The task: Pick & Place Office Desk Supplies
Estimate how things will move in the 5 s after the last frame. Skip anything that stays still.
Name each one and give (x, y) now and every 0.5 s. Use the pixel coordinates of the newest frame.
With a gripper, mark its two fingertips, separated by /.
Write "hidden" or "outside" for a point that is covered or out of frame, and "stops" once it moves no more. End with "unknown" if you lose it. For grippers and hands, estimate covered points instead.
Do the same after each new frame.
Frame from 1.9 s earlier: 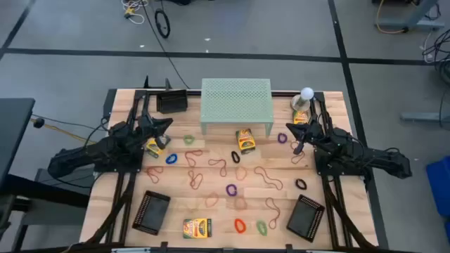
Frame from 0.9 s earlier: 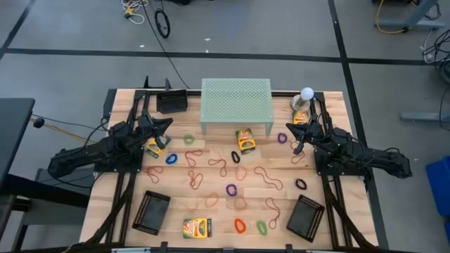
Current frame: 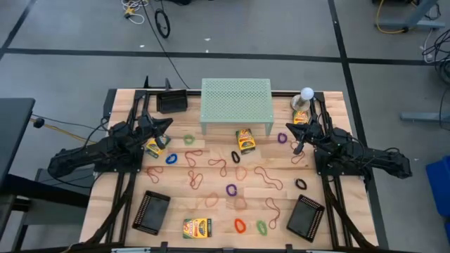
robot's right gripper: (286, 125)/(286, 124) (286, 125)/(286, 124) (286, 125)/(286, 124) (286, 124)/(286, 124) (286, 125)/(286, 125) (277, 144)/(277, 144) (272, 168)/(272, 167) (264, 178)/(264, 178) (279, 188)/(279, 188) (308, 207)/(308, 206) (315, 215)/(311, 208)

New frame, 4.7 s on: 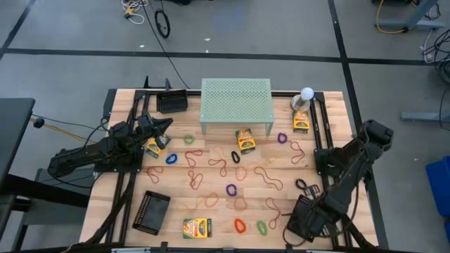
black plastic basket: (306, 218) (305, 218) (302, 218) (283, 212) (250, 184) (246, 173) (245, 173) (242, 168) (233, 152) (228, 120) (234, 97)
robot's right gripper: (320, 218)/(318, 213) (303, 207)/(299, 201) (295, 205)/(292, 201) (287, 201)/(287, 201) (261, 177)/(261, 176) (259, 174)/(262, 166) (262, 187)/(259, 179) (256, 185)/(255, 184) (243, 168)/(243, 167) (234, 136)/(234, 135) (242, 112)/(242, 111)

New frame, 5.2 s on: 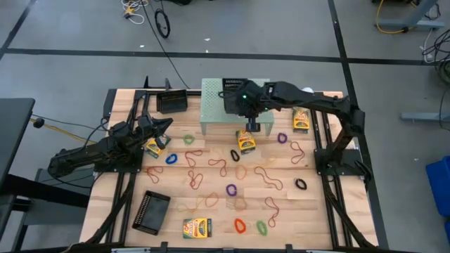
black plastic basket: (236, 96) (249, 82) (253, 80) (255, 79) (255, 80) (259, 84) (261, 87) (263, 89) stops
robot's right gripper: (242, 112)/(242, 111) (253, 100)/(253, 100) (259, 98)/(259, 97) (259, 96)/(259, 96) (259, 97)/(259, 97) (263, 100)/(263, 99) (266, 104)/(266, 103) (268, 105)/(268, 105) stops

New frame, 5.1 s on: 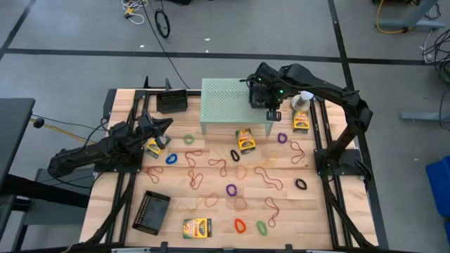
robot's left gripper: (173, 119)/(173, 120) (173, 119)/(173, 120) (173, 119)/(173, 120) (173, 119)/(173, 120) (172, 118)/(173, 119) (168, 112)/(168, 114) (161, 109)/(161, 110) (166, 114)/(166, 115) (182, 134)/(182, 134) (179, 156)/(180, 159) (164, 185)/(164, 190)
robot's right gripper: (267, 108)/(267, 106) (267, 108)/(267, 103) (260, 119)/(260, 118) (246, 148)/(246, 147) (240, 146)/(240, 146) (240, 146)/(240, 146) (239, 147)/(239, 147) (236, 149)/(236, 149) (232, 152)/(232, 152) (232, 148)/(232, 148) (232, 153)/(232, 152)

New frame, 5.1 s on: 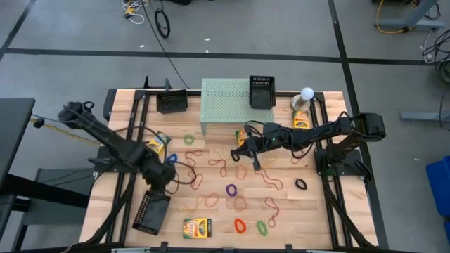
black plastic basket: (151, 212) (151, 212) (151, 212) (173, 199) (194, 185) (213, 172) (214, 168) stops
robot's left gripper: (161, 188)/(162, 193) (159, 190)/(160, 196) (160, 188)/(160, 197) (164, 190)/(164, 191) (187, 169)/(188, 169) (208, 155)/(208, 156) (210, 150)/(210, 153) (209, 147)/(210, 153) (214, 167)/(215, 167) (219, 179)/(219, 180) (213, 181)/(217, 188)

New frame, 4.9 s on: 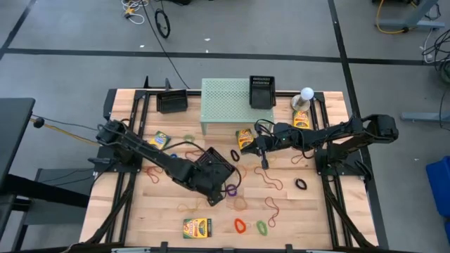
robot's left gripper: (212, 181)/(216, 187) (216, 172)/(223, 179) (218, 172)/(221, 175) (210, 177)/(210, 177) (219, 173)/(222, 177) (220, 170)/(226, 177) (224, 174)/(229, 181) (222, 177)/(226, 181) (221, 179)/(225, 183) (221, 181)/(222, 183) (219, 179)/(219, 179)

